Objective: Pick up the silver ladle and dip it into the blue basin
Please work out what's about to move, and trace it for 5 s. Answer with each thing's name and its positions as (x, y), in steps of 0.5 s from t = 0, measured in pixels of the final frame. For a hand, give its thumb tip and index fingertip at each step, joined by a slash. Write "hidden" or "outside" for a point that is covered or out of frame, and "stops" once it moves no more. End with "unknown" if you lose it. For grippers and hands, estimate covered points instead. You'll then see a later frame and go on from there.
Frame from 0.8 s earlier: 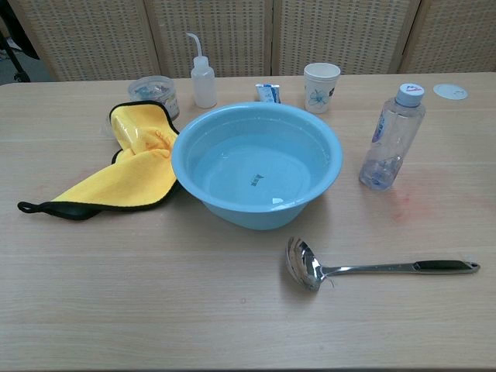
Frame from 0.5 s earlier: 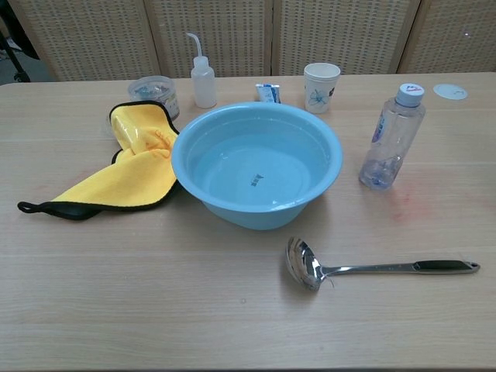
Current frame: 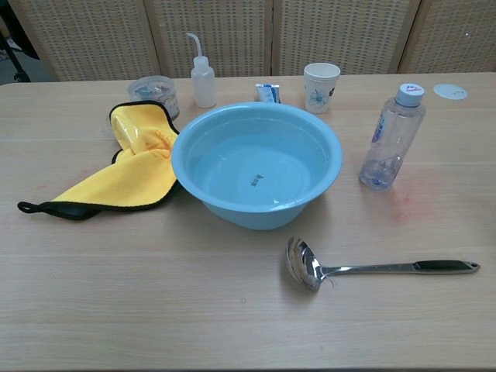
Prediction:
silver ladle: (369, 268) (369, 268) (369, 268) (369, 268) (369, 268) (369, 268) (370, 270) (371, 273) (373, 255) (364, 232) (333, 180)
five-fingered robot hand: outside outside (471, 270)/(428, 202) (428, 278)/(402, 234) (419, 274)/(403, 245) (419, 276)/(405, 252) (419, 277)/(410, 261) (424, 272)/(418, 261) (435, 254)/(428, 242) (434, 228)/(426, 215) (404, 174)/(396, 161)

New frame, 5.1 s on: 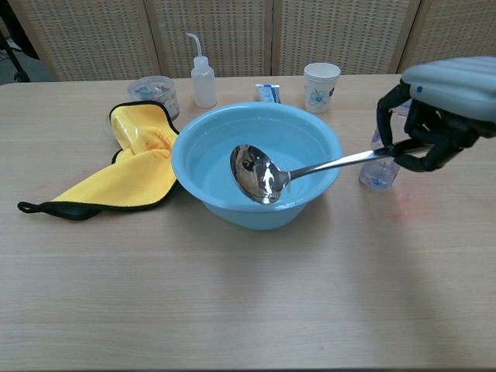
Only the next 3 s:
silver ladle: (325, 165) (302, 100) (302, 117) (308, 132) (309, 148) (301, 169) (297, 173)
five-fingered robot hand: (395, 159)/(388, 146) (373, 87)/(367, 77) (367, 109)/(360, 97) (364, 118)/(356, 107) (356, 132)/(348, 121) (346, 150)/(339, 140) (346, 152)/(339, 141)

